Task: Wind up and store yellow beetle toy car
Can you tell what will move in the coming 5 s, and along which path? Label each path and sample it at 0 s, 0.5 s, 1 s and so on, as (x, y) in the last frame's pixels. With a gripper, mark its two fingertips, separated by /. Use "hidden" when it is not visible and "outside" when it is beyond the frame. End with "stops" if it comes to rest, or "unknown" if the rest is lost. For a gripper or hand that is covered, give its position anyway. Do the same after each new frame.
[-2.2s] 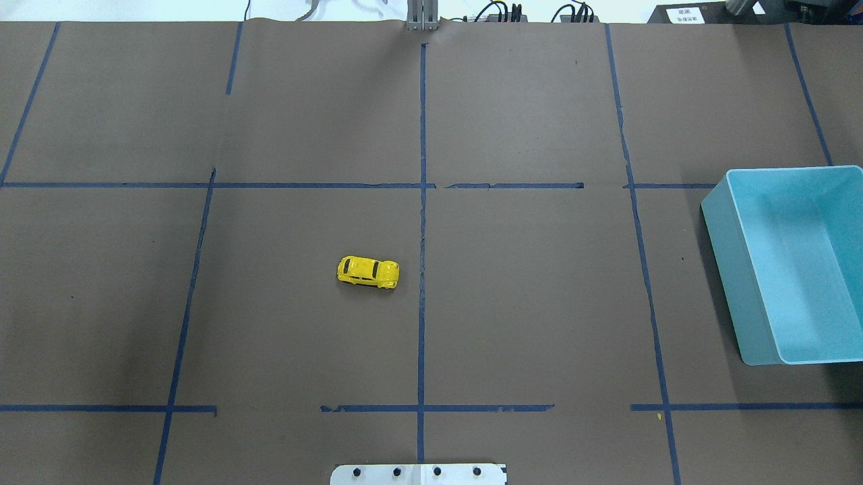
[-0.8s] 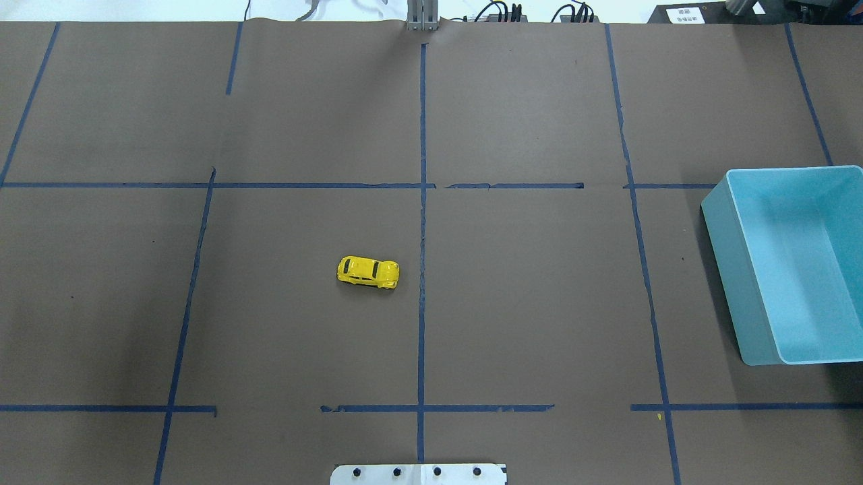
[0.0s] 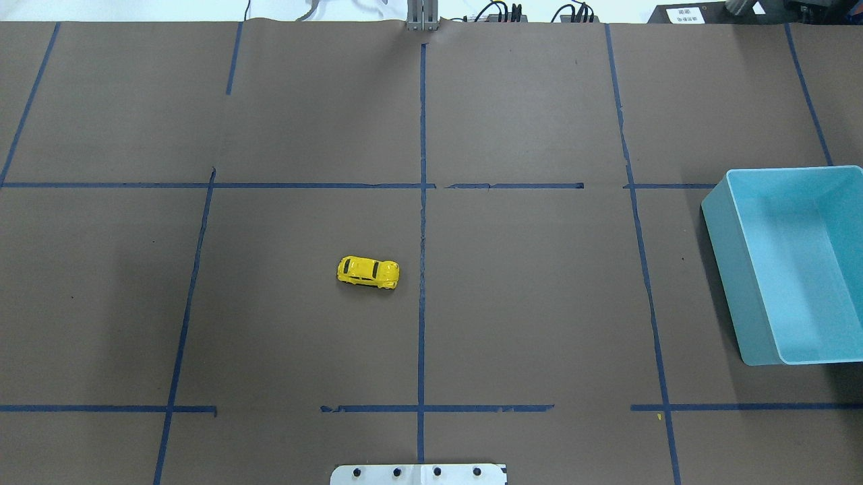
robot's left gripper: outside (44, 145)/(76, 180) (185, 152)/(191, 205) (312, 216)/(308, 272) (343, 260)/(335, 314) (354, 253)/(348, 305) (363, 234)/(357, 285) (369, 229)/(363, 277) (376, 243)/(369, 291) (376, 251)/(369, 299) (373, 251)/(366, 298)

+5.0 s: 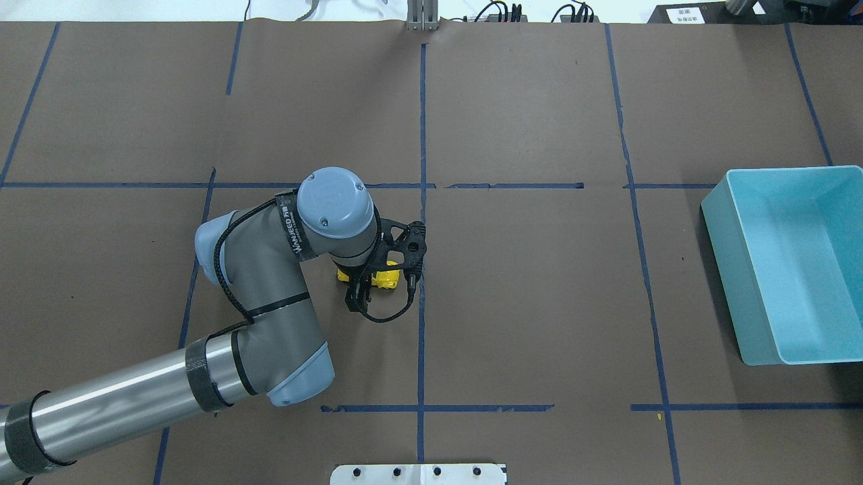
yellow beetle toy car: (368, 272) (368, 272) (368, 263) (371, 253) (366, 249) (361, 244) (356, 243) (349, 246) (341, 248) (333, 249) (320, 249)
robot's left gripper: (373, 251)/(366, 298) (371, 251)/(365, 295) (369, 250)/(366, 272) (373, 241)/(370, 264) (373, 234)/(370, 258) (364, 231)/(361, 254) (355, 231)/(352, 254) (348, 236)/(345, 259) (345, 241)/(342, 263) (336, 238)/(332, 261) (325, 240)/(322, 262)

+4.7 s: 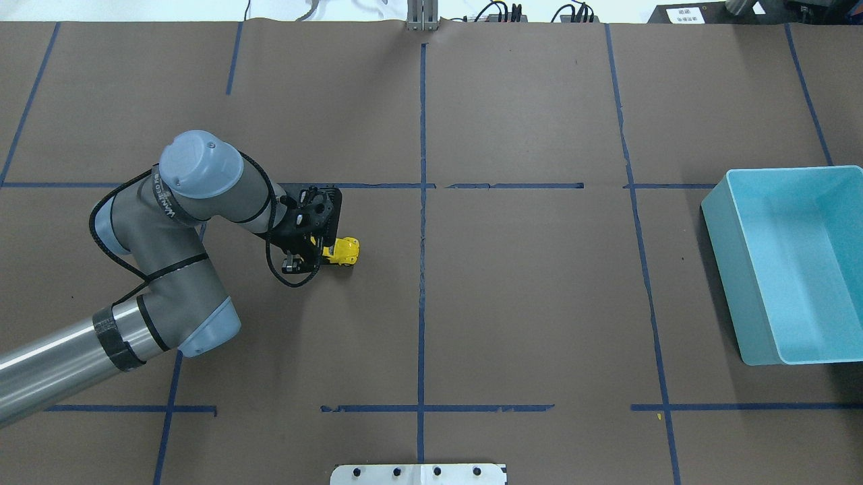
yellow beetle toy car: (329, 249) (311, 249) (292, 250) (263, 253) (289, 260) (415, 266) (564, 271) (662, 274) (689, 275) stops
robot's left gripper: (329, 239)/(326, 261) (319, 240)/(315, 262) (293, 238)/(289, 260) (262, 244)/(257, 266) (240, 228)/(231, 270) (236, 221)/(226, 267) (223, 197)/(221, 242) (153, 157)/(168, 198) (20, 107)/(71, 131) outside outside
robot's right gripper: outside outside outside outside outside outside outside outside outside (786, 229)/(813, 189) (728, 289)/(743, 243)

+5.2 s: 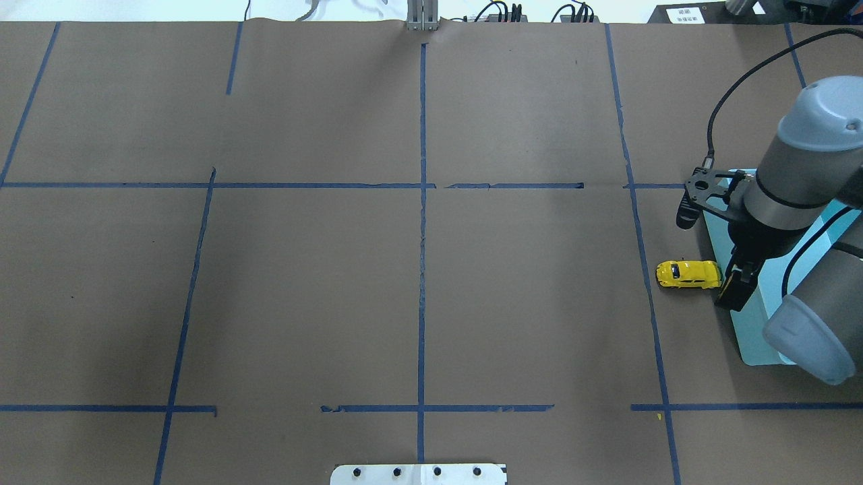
yellow beetle toy car: (689, 275) (689, 275) (689, 275) (689, 275) (689, 275) (689, 275) (689, 275) (699, 263) (718, 252) (748, 242) (796, 241)
robot's right gripper: (718, 303)/(732, 256) (670, 303)/(677, 250) (679, 297)/(677, 241) (685, 292)/(680, 241) (684, 291)/(678, 243) (688, 293)/(682, 248) (684, 285)/(681, 263) (690, 279)/(686, 256) (711, 262)/(706, 238) (744, 255)/(738, 230) (796, 254)/(788, 229)

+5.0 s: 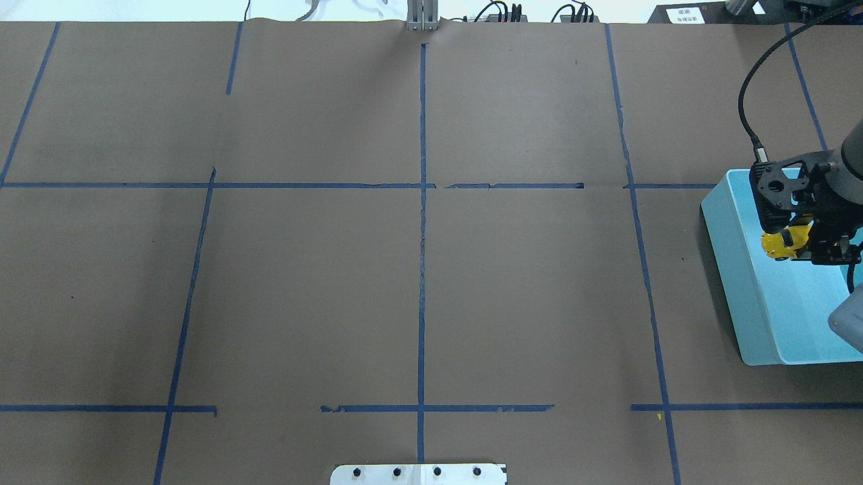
yellow beetle toy car: (798, 241) (814, 251) (820, 262) (818, 273) (810, 282) (797, 288) stops
robot's right gripper: (797, 254)/(790, 229) (818, 264)/(810, 239) (823, 276)/(815, 251) (821, 284)/(814, 261) (812, 292)/(806, 269) (811, 306)/(800, 267) (834, 291)/(824, 241) outside outside outside outside

